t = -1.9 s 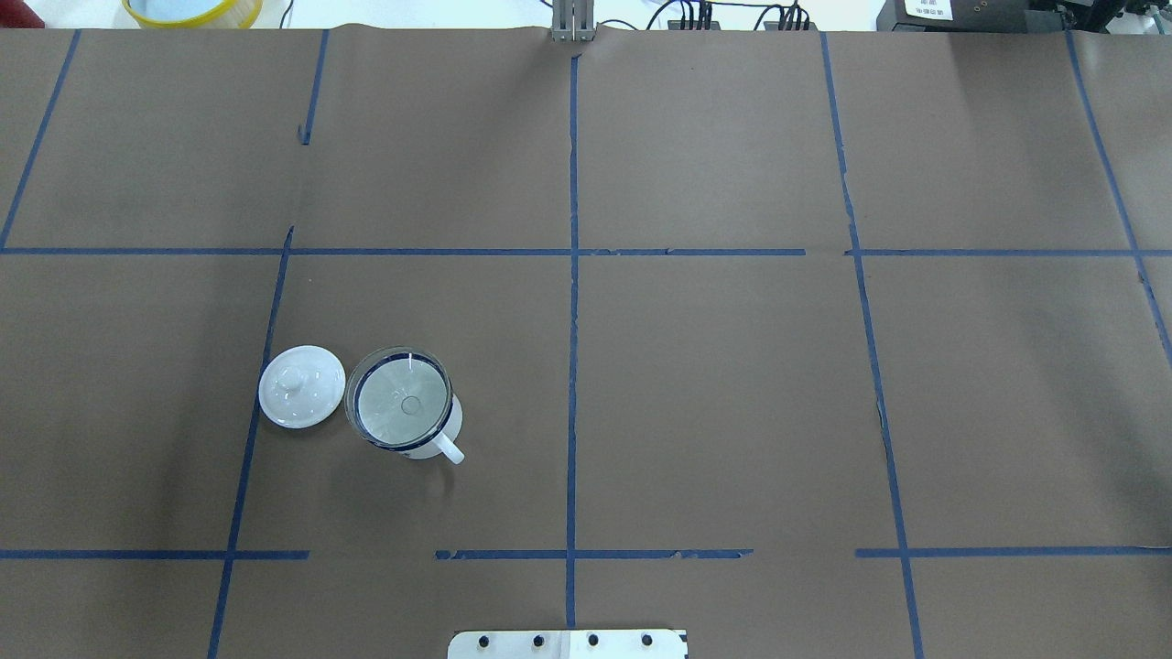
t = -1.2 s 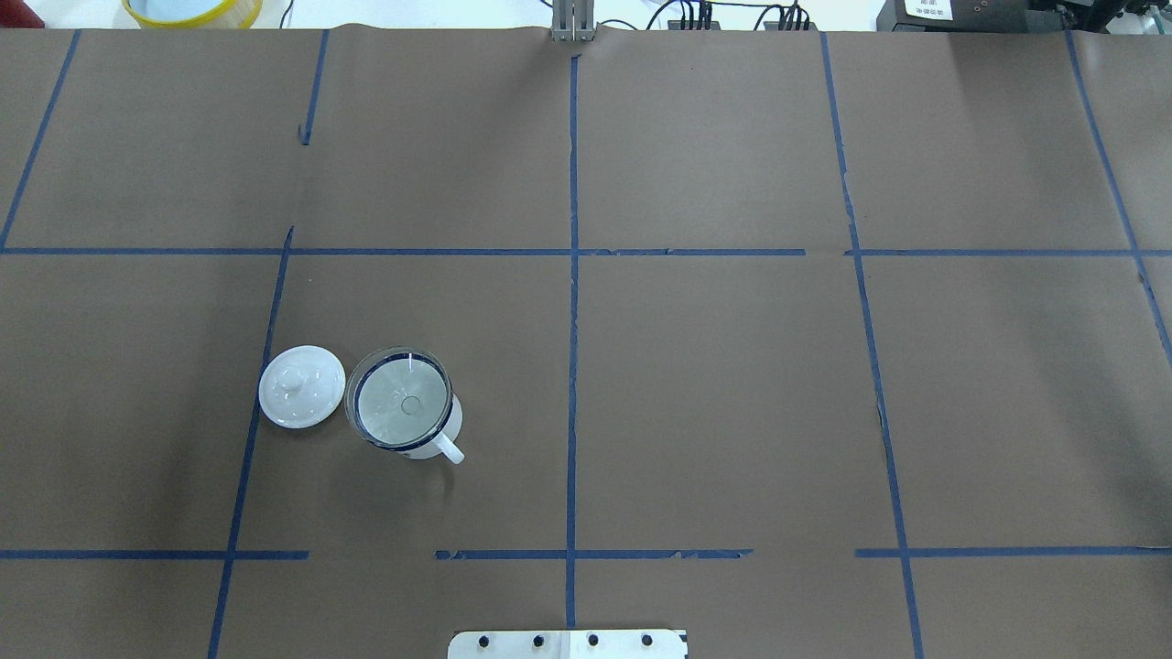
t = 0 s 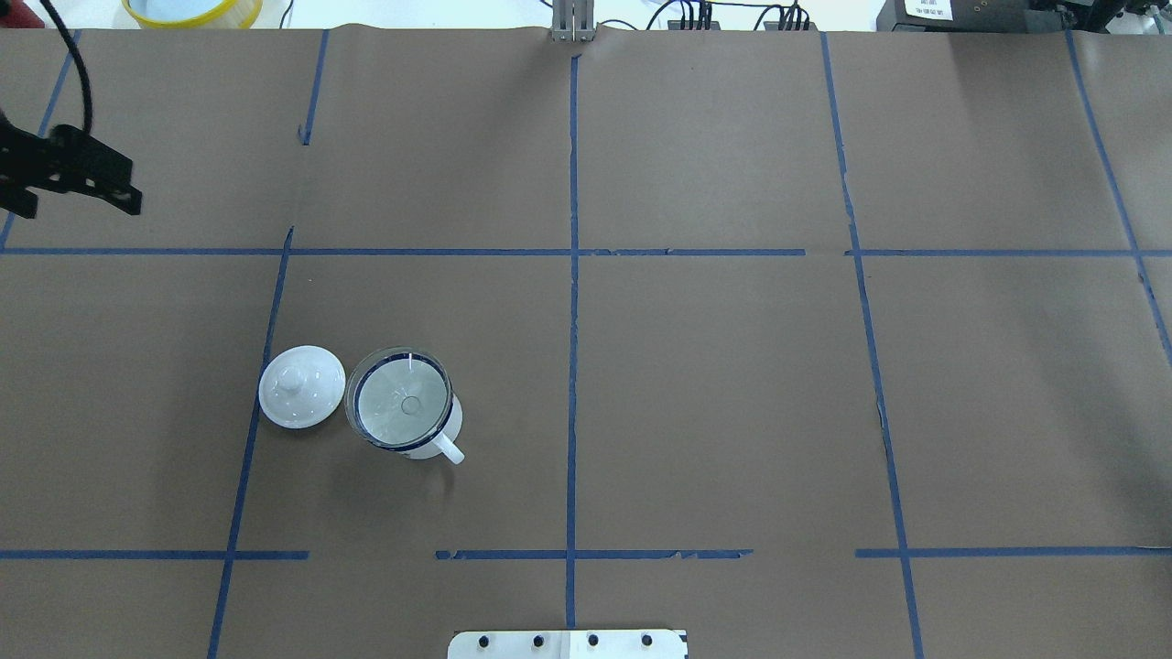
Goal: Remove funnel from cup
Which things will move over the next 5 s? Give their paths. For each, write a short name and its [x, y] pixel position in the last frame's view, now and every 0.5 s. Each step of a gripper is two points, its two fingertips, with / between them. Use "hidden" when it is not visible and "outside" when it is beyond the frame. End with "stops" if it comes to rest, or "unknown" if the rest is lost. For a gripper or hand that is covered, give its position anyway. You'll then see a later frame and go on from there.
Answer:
clear funnel: [401, 399] [401, 399] [401, 399] [401, 399] [401, 399] [392, 400] [376, 377] [331, 279] [337, 174] [343, 93] [358, 135]
robot's left gripper: [40, 208]/[136, 207] [250, 327]/[340, 317] [345, 371]/[431, 363] [388, 398]/[467, 391] [402, 402]/[471, 395] [442, 399]/[446, 398] [436, 375]/[441, 375] [386, 250]/[390, 248] [366, 88]/[369, 84] [348, 38]/[348, 34] [358, 93]/[358, 90]

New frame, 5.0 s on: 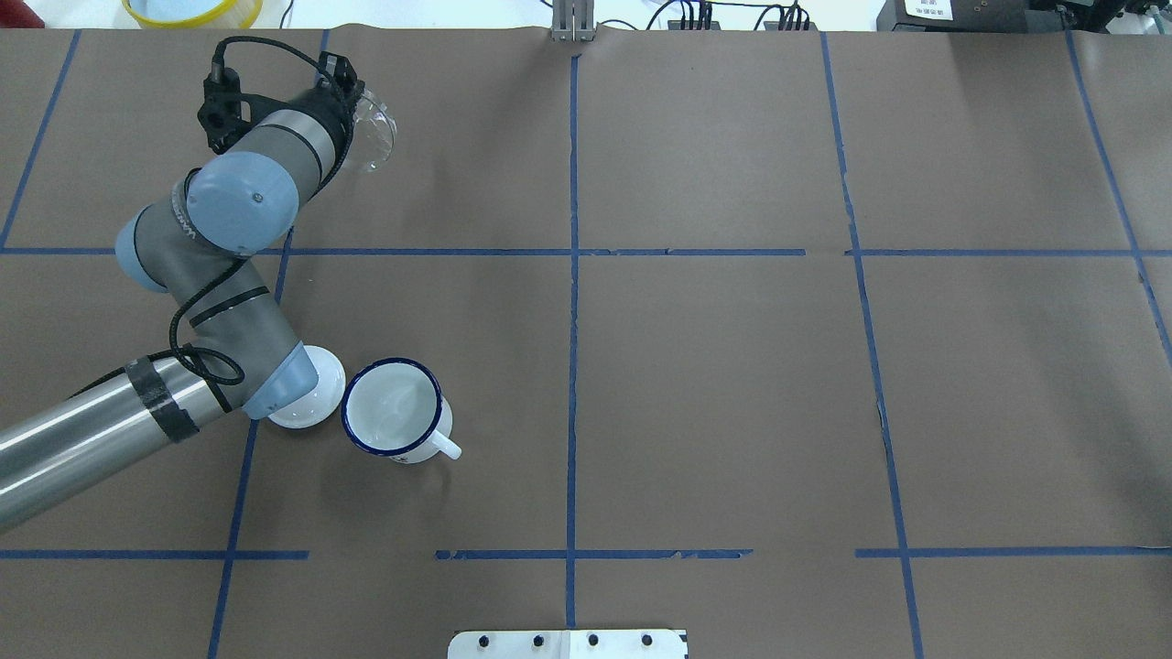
clear funnel: [357, 134] [368, 163] [363, 186] [351, 186] [341, 185] stops
robot's left gripper: [357, 90]/[357, 87] [371, 125]/[372, 122] [364, 144]/[370, 117] [360, 180]/[383, 125] [345, 224]/[387, 178] [280, 233]/[343, 200] [220, 248]/[296, 233] [255, 331]/[329, 319] [235, 363]/[306, 353] [245, 368]/[313, 360] [260, 369]/[319, 362]

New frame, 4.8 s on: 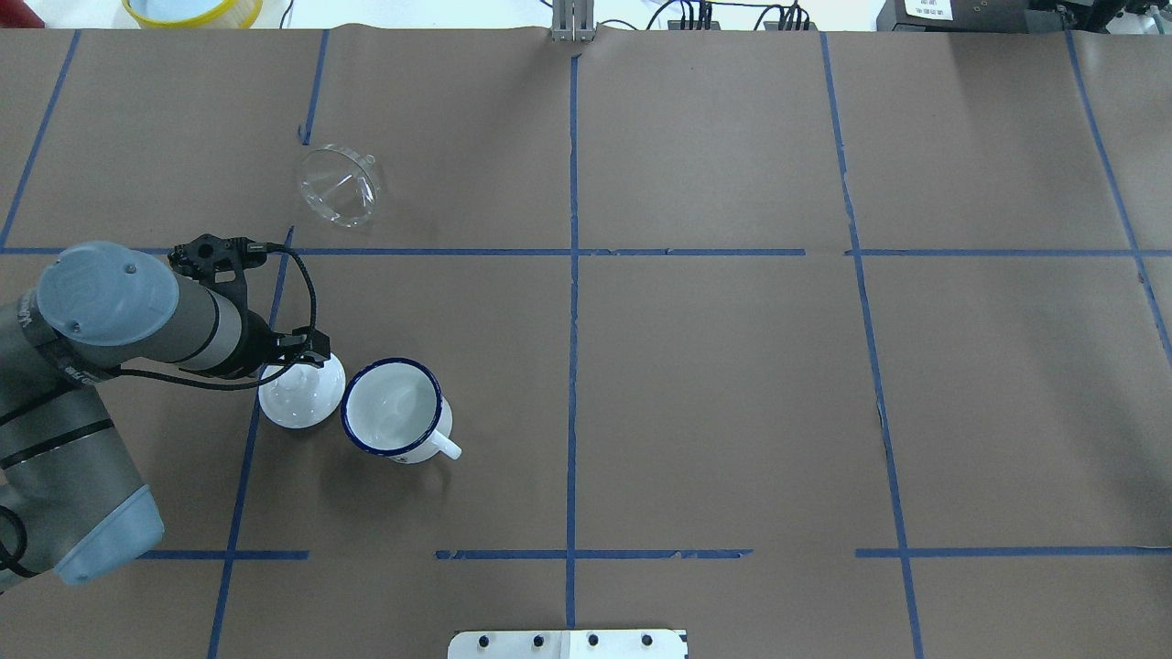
white round lid: [302, 386] [302, 386] [302, 386] [303, 386] [305, 385] [295, 380] [265, 344] [320, 376] [371, 407] [385, 412] [388, 412]
robot's left gripper: [256, 368]/[319, 360] [266, 371]/[318, 365] [271, 372]/[315, 367] [273, 376]/[316, 371] [284, 377]/[311, 374] [275, 371]/[303, 368] [232, 329]/[265, 326] [288, 358]/[321, 351] [350, 397]/[381, 388] [363, 402]/[394, 394] [365, 400]/[396, 392]

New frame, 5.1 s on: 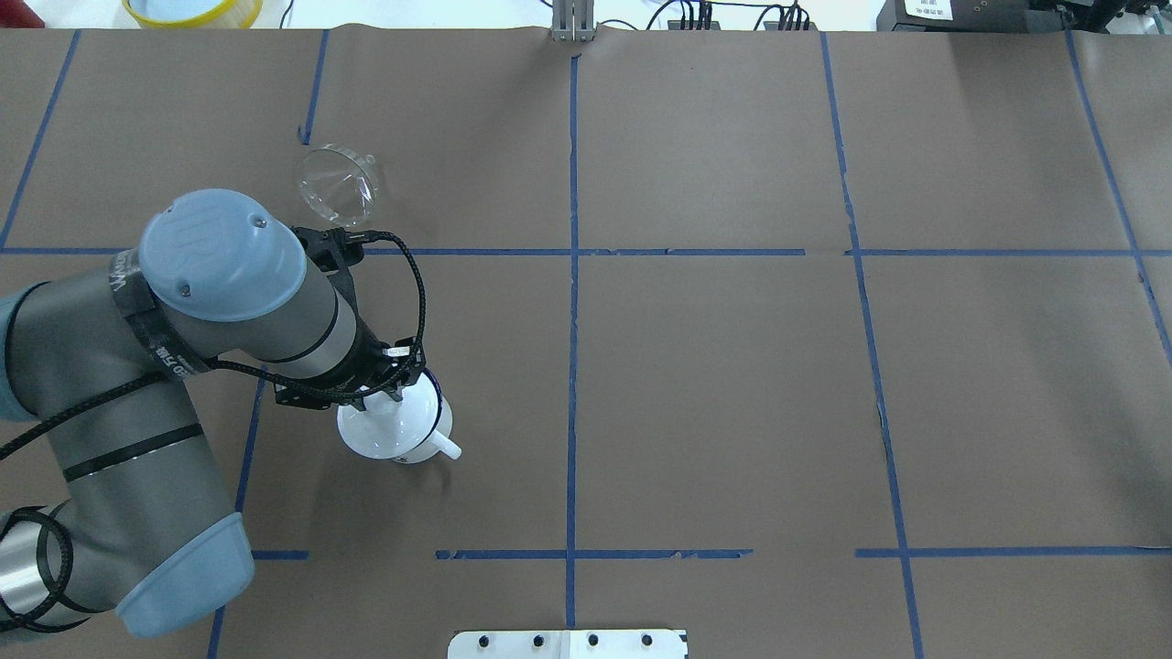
robot's left gripper: [365, 400]/[395, 392] [360, 401]/[401, 390] [337, 401]/[418, 381] [346, 397]/[424, 377] [348, 395]/[425, 375] [349, 395]/[426, 376] [350, 396]/[427, 377] [353, 394]/[430, 376] [351, 387]/[428, 368] [293, 296]/[375, 277] [149, 176]/[238, 179]

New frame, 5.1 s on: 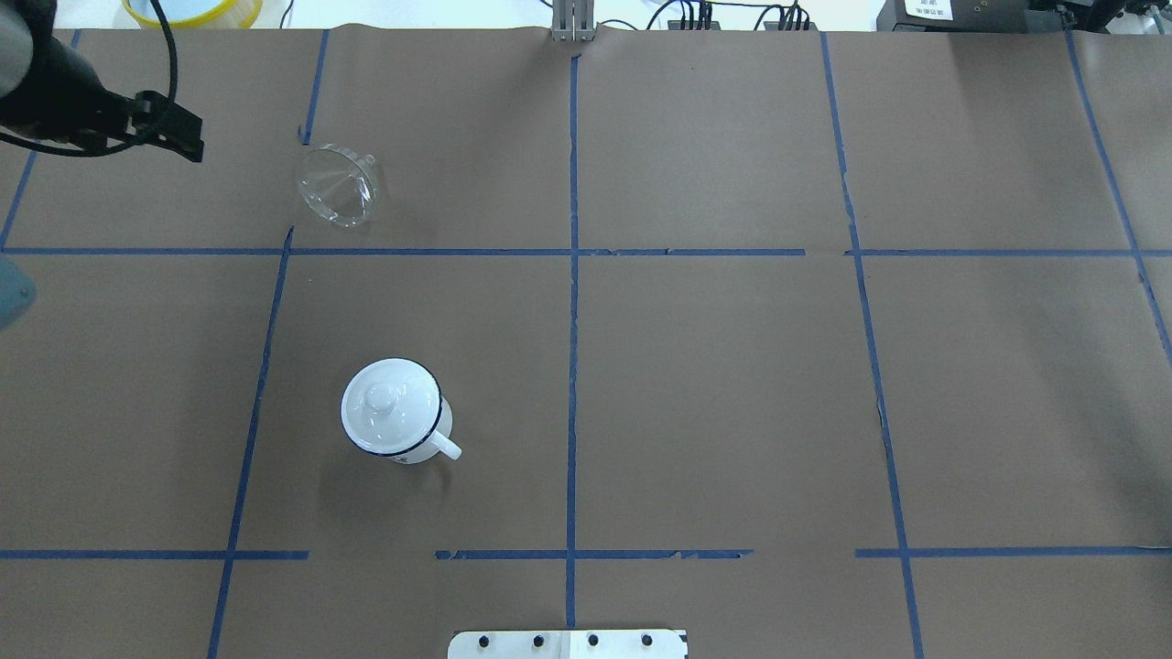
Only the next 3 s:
robot's left gripper: [109, 147]/[198, 155] outside/[7, 102] outside outside outside outside outside

